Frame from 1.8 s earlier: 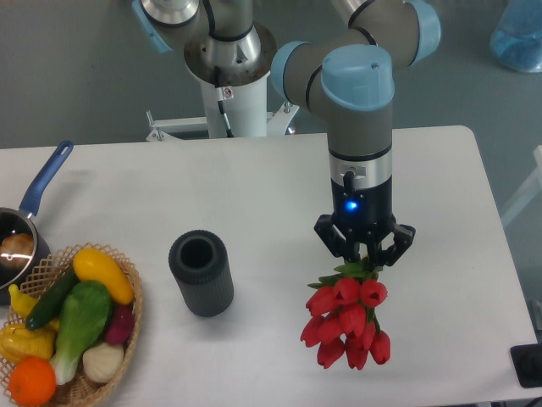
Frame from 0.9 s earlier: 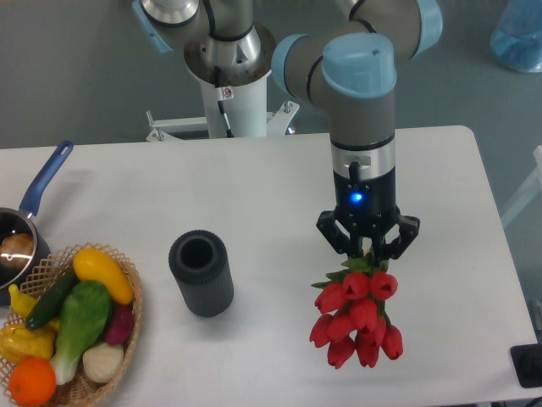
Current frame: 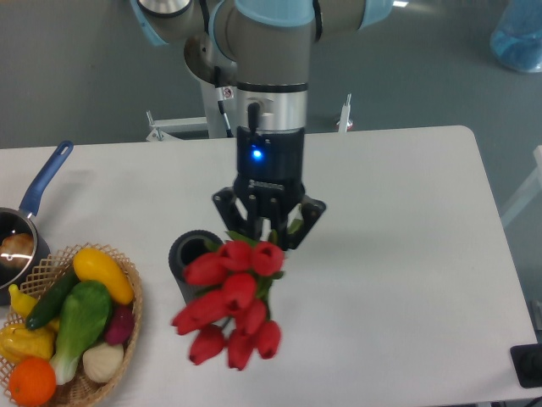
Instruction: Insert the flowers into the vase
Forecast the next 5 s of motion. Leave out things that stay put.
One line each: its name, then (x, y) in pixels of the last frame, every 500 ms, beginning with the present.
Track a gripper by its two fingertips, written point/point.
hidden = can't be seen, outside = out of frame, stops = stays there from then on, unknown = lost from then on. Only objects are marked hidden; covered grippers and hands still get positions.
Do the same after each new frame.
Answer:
red tulip bouquet: (235, 293) (171, 260) (144, 233) (154, 220) (149, 220) (140, 219) (135, 221) (135, 224) (137, 229) (138, 234) (139, 229)
gripper: (276, 275)/(256, 271) (186, 273)/(166, 263) (180, 244)/(161, 231) (188, 239)/(171, 224) (180, 242)/(164, 227) (170, 244)/(155, 228) (163, 246)/(149, 230) (162, 247)/(148, 231) (161, 252)/(148, 235) (164, 257)/(151, 241) (161, 253)/(150, 237)

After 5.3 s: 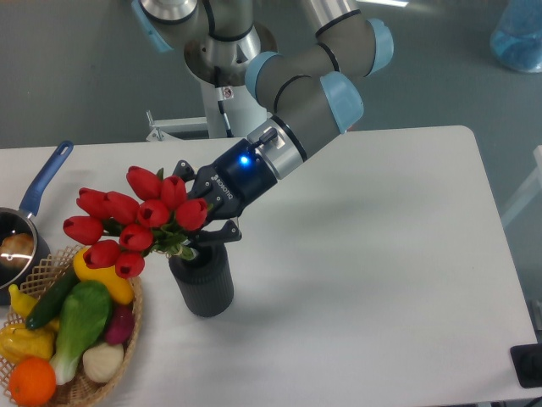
red tulip bouquet: (141, 224) (149, 220) (158, 216) (166, 212) (169, 217) (176, 220) (182, 226) (183, 228) (185, 231) stops
gripper: (162, 250)/(150, 234) (172, 244)/(161, 228) (176, 243)/(166, 228) (182, 242)/(171, 228) (182, 247)/(172, 232) (187, 247)/(176, 233) (193, 252)/(182, 237) (194, 255)/(183, 240) (196, 257)/(186, 243) stops

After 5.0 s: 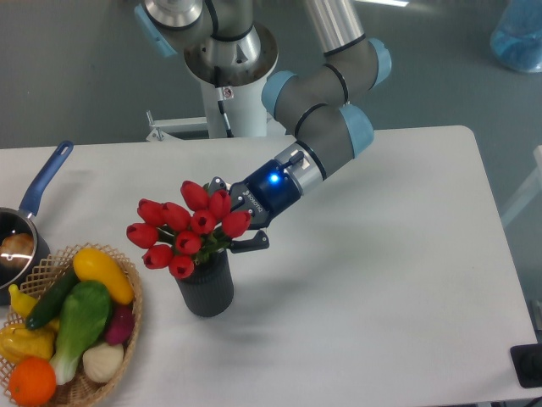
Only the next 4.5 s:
red tulip bouquet: (189, 231) (187, 231) (188, 232) (190, 233) (196, 233) (190, 242) stops
gripper: (199, 256)/(188, 242) (198, 256)/(186, 241) (197, 256)/(185, 240) (202, 259)/(186, 237) (205, 261)/(186, 236) (208, 263)/(185, 233) (208, 263)/(185, 233) (222, 266)/(190, 224) (240, 269)/(206, 231) (278, 252)/(238, 221)

